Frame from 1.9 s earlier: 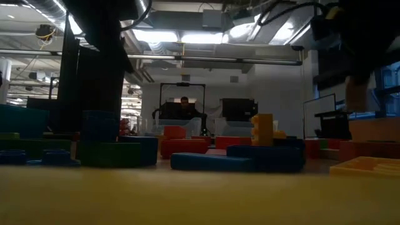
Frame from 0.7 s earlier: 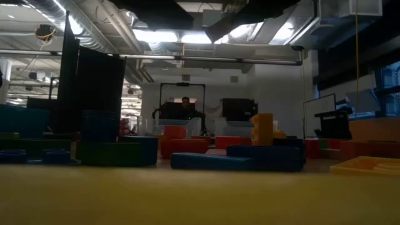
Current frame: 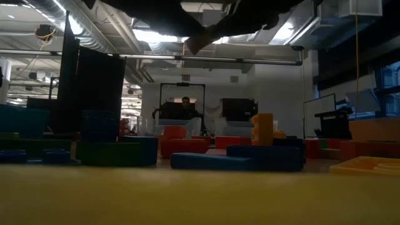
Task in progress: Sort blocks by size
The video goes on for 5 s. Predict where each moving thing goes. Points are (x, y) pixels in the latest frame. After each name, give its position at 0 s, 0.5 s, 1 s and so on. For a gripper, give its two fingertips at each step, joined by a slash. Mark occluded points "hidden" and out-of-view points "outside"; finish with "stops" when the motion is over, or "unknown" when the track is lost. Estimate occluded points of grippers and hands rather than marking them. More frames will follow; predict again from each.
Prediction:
long tan block: (201, 40) (202, 43) (198, 49) (143, 53) (54, 54) hidden hidden hidden hidden hidden hidden
robot's left gripper: (202, 36)/(204, 34) (198, 44)/(199, 43) (199, 45)/(199, 45) (155, 53)/(154, 52) (27, 58)/(25, 57) (20, 57)/(18, 53) (121, 61)/(125, 58) (144, 93)/(149, 92) (145, 129)/(149, 130) (145, 133)/(149, 134) (144, 133)/(151, 134)
robot's right gripper: (209, 33)/(208, 33) (209, 31)/(207, 31) (207, 27)/(205, 28) (210, 30)/(208, 34) (217, 50)/(216, 52) (227, 70)/(225, 69) (238, 81)/(233, 77) stops

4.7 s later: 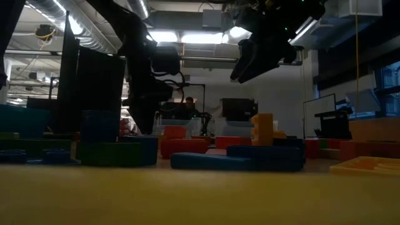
long red block: hidden hidden hidden (147, 123) (76, 66) (7, 34) hidden hidden hidden hidden hidden
robot's left gripper: (145, 133)/(150, 134) (145, 133)/(151, 134) (144, 146)/(149, 148) (139, 122)/(142, 122) (69, 66)/(67, 58) outside outside outside outside outside outside

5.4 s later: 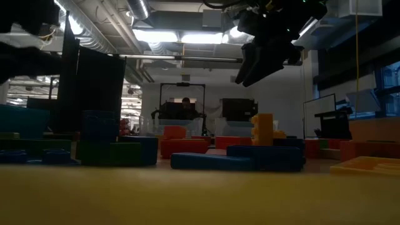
green block: hidden hidden hidden (153, 77) (166, 94) (171, 108) hidden hidden hidden hidden hidden
robot's left gripper: outside outside (99, 100)/(81, 95) (172, 83)/(167, 84) (174, 93)/(172, 95) (176, 109)/(178, 111) (175, 113)/(179, 115) stops
robot's right gripper: (243, 84)/(237, 81) (248, 88)/(241, 84) (263, 98)/(256, 92) (263, 101)/(261, 99) (257, 107)/(255, 105) (251, 125)/(246, 121) (251, 129)/(245, 124) (253, 136)/(246, 132) (253, 145)/(248, 142) (260, 123)/(257, 123) (297, 100)/(292, 102)

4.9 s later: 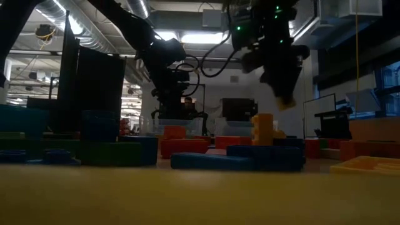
small yellow block: (286, 103) (317, 88) (371, 103) hidden hidden hidden hidden hidden hidden hidden hidden
small orange-yellow block: (279, 136) (279, 136) (279, 136) (279, 136) (279, 136) (279, 136) (279, 136) (279, 136) (279, 136) (311, 115) (353, 89)
robot's left gripper: (176, 113)/(181, 115) (176, 105)/(182, 105) (179, 99)/(185, 99) (190, 94)/(194, 94) (196, 90)/(199, 91) stops
robot's right gripper: (289, 102)/(285, 104) (323, 88)/(318, 89) (379, 103)/(372, 102) (385, 107)/(372, 106) (310, 81)/(310, 84) (276, 88)/(282, 91) (273, 122)/(280, 122) (275, 133)/(282, 132) (275, 137)/(279, 136) (316, 112)/(317, 113) (367, 78)/(364, 83)

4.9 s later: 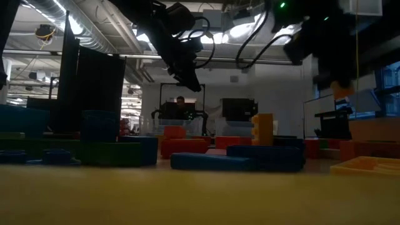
small orange-yellow block: (342, 89) (398, 89) hidden hidden hidden hidden hidden hidden hidden hidden hidden
robot's left gripper: (196, 90)/(199, 91) (196, 90)/(199, 91) (187, 98)/(190, 97) stops
robot's right gripper: (352, 85)/(351, 89) outside outside outside outside outside outside outside outside outside outside

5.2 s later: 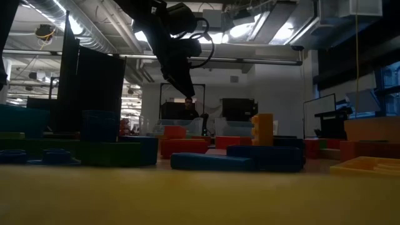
small red block: (174, 133) (174, 133) (174, 133) (174, 133) (174, 133) (179, 132) (213, 106) (256, 69) (259, 58) (263, 56) (268, 54)
robot's left gripper: (190, 96)/(193, 96) (188, 97)/(189, 96) (185, 103)/(180, 101) (184, 119)/(176, 119) (181, 134)/(174, 135) (184, 134)/(180, 134) (229, 101)/(229, 100) (257, 68)/(259, 68) (260, 54)/(265, 53) (271, 43)/(276, 43) (272, 44)/(277, 44)
robot's right gripper: outside outside outside outside outside outside (355, 23)/(352, 36) (335, 30)/(339, 37) (314, 38)/(320, 50) (276, 36)/(283, 51) (266, 39)/(273, 55)

